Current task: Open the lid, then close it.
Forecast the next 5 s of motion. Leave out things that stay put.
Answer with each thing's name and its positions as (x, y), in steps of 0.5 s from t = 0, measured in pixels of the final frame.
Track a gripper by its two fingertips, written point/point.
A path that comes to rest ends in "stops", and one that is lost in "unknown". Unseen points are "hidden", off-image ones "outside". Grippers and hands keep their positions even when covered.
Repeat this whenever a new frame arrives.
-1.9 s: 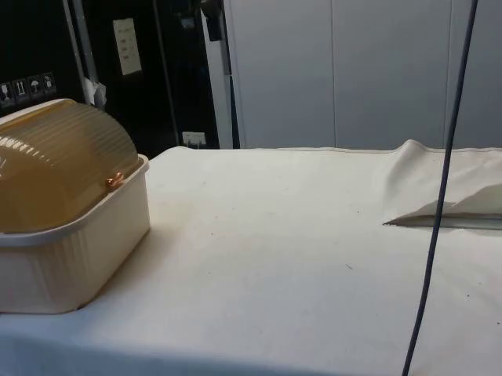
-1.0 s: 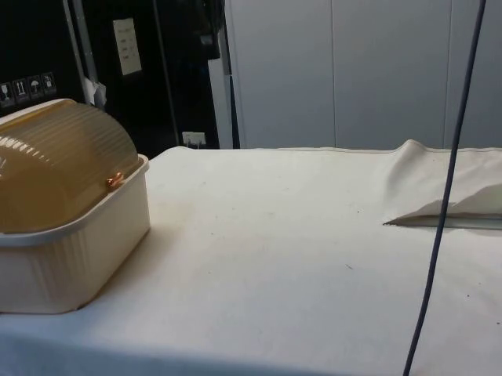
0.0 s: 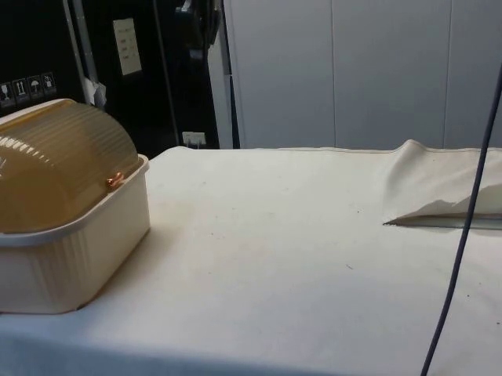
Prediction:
translucent amber ribbed lid: (60, 164) (60, 164) (60, 164) (60, 164) (60, 164) (60, 164) (60, 164) (60, 164) (59, 164) (55, 161) (50, 154)
black robot gripper: (198, 73)/(201, 70) (183, 80)/(190, 82) (186, 106)/(193, 108) (176, 130)/(183, 132) (164, 147)/(172, 148) (150, 160)/(158, 159) (136, 174)/(145, 170) (126, 182)/(134, 177) (119, 186)/(127, 180) (113, 179)/(121, 173) (102, 163)/(111, 158)

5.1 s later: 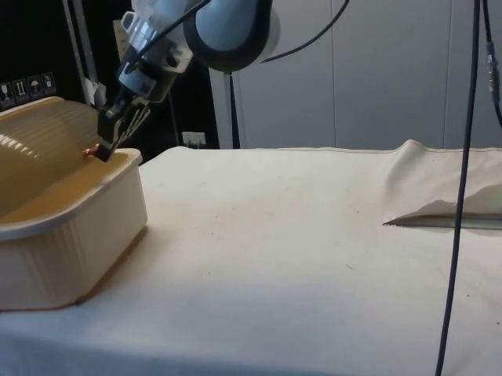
translucent amber ribbed lid: (49, 152) (46, 145) (44, 140) (43, 135) stops
black robot gripper: (100, 159)/(109, 155) (89, 143)/(97, 141) (67, 131)/(77, 129) (44, 119)/(55, 116) (27, 99)/(38, 99) (28, 86)/(38, 87) (29, 59)/(40, 63) (35, 57)/(45, 63) (38, 53)/(48, 62) (32, 43)/(42, 54) (34, 49)/(44, 60)

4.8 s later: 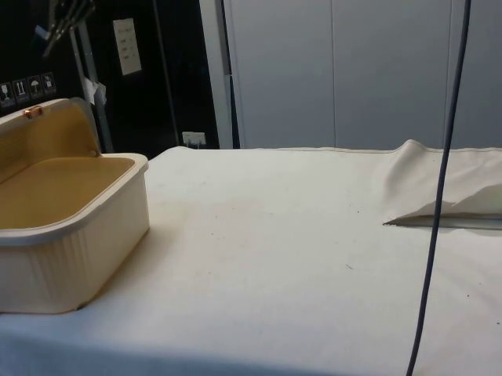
translucent amber ribbed lid: (42, 132) (42, 132) (42, 132) (42, 132) (42, 132) (42, 132) (44, 133) (46, 134) (46, 136) (47, 143) (50, 151)
black robot gripper: (34, 45)/(45, 56) (33, 55)/(44, 65) (23, 66)/(34, 74) (9, 82)/(20, 87) (11, 97)/(22, 100) (13, 106)/(24, 106) (22, 112)/(33, 111) (32, 119)/(42, 117) (38, 121)/(47, 118) (61, 130)/(69, 126) (92, 144)/(99, 139)

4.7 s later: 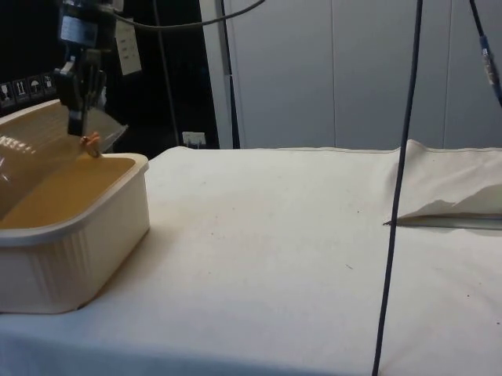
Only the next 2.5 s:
translucent amber ribbed lid: (47, 147) (51, 153) (55, 159) (60, 164) stops
black robot gripper: (74, 135)/(82, 131) (104, 150)/(110, 145) (133, 166)/(138, 159) (162, 182)/(166, 173) (170, 190)/(173, 180) (178, 197)/(180, 187)

